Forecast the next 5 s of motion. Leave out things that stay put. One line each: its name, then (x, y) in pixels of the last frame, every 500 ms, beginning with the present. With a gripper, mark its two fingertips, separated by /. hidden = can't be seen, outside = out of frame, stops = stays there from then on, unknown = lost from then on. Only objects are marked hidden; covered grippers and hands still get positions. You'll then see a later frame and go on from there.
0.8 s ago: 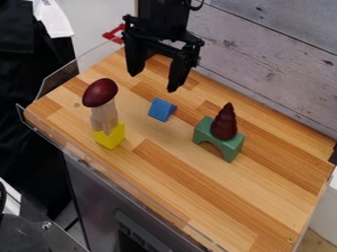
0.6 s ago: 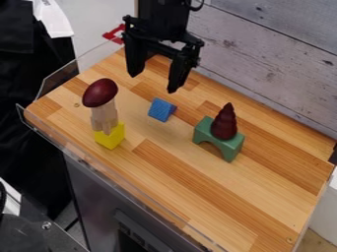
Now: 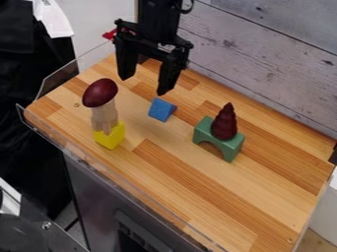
dark red egg-shaped toy: (100, 93) (100, 93) (100, 93) (100, 93) (100, 93) (100, 93) (104, 83) (112, 69) (126, 60) (134, 76) (142, 92)
black robot gripper: (126, 77)/(162, 93) (102, 65)/(138, 80) (84, 73)/(122, 86) (78, 78)/(116, 89) (78, 85)/(111, 94) (78, 92)/(106, 99) (82, 84)/(109, 91) (91, 69)/(116, 77) (108, 60)/(131, 68) (117, 77)/(139, 84) (126, 93)/(147, 100)

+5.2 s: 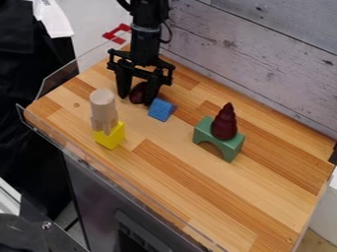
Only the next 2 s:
black robot gripper: (124, 96)/(148, 104) (115, 76)/(149, 86) (104, 58)/(141, 70) (96, 65)/(134, 78) (92, 69)/(130, 82)

